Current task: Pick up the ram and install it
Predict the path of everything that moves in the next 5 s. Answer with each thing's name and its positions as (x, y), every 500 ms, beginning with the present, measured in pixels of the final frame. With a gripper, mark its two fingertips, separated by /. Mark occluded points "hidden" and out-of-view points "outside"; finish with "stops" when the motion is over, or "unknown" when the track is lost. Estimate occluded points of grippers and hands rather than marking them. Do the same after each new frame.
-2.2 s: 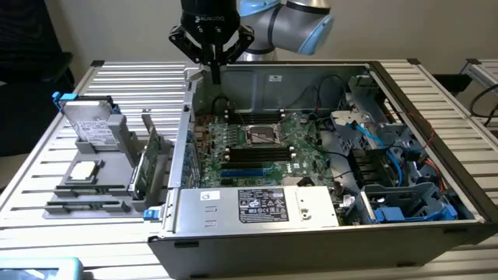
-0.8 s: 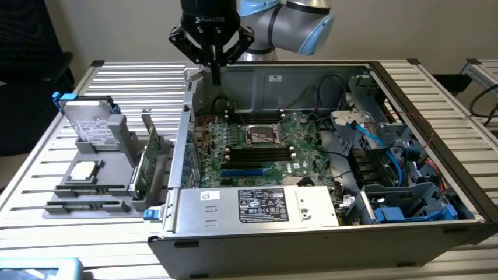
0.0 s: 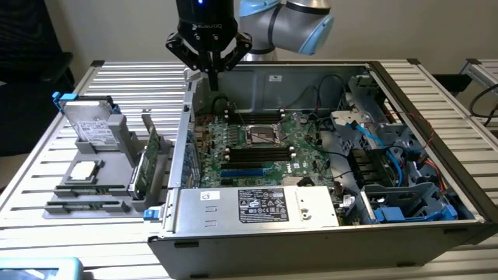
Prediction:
gripper: (215, 89)/(215, 89) (212, 91)/(211, 91) (207, 92)/(207, 92) (199, 94)/(198, 94) (188, 98)/(187, 98) (176, 102)/(176, 102) (169, 108)/(169, 108) (162, 115)/(162, 115) (152, 121)/(151, 121) (140, 126)/(139, 126) (125, 130)/(125, 130)

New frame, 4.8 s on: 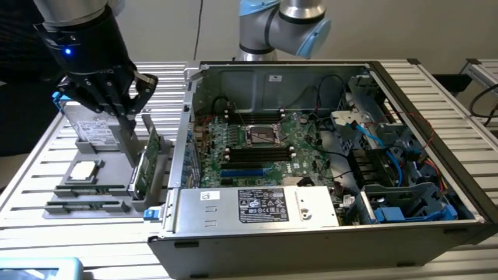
gripper: (131, 128)/(131, 128) (117, 133)/(117, 133) (107, 138)/(106, 138) (98, 142)/(98, 142) (88, 145)/(88, 145) (81, 148)/(81, 148) (78, 150)/(77, 150) (71, 151)/(70, 151) stops

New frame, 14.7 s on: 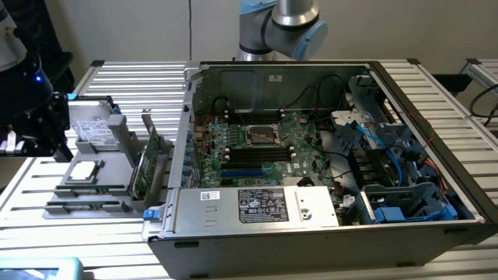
gripper: (66, 160)/(66, 160) (66, 160)/(66, 161) (67, 159)/(65, 162) (70, 157)/(65, 169) (73, 161)/(67, 173) (74, 166)/(68, 179) (75, 171)/(70, 184) (77, 175)/(72, 188) (80, 179)/(75, 192) (82, 183)/(78, 196) (85, 186)/(80, 199)

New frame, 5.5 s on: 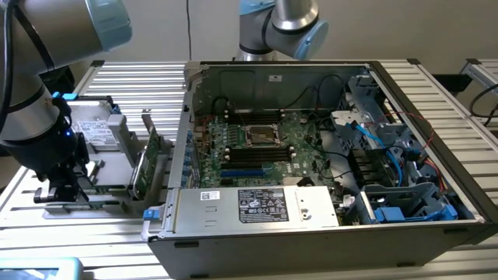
green RAM stick: (86, 207) (86, 207) (86, 207) (86, 207) (86, 207) (86, 207) (86, 207) (86, 206) (86, 206) (83, 201) (80, 197)
gripper: (87, 189)/(83, 202) (91, 192)/(86, 205) (93, 194)/(89, 207) (94, 197)/(91, 210) (95, 198)/(92, 211) (96, 199)/(92, 211) (95, 199)/(92, 212) (96, 199)/(92, 212) (94, 203)/(92, 209) (91, 202)/(91, 204) (86, 196)/(85, 198)

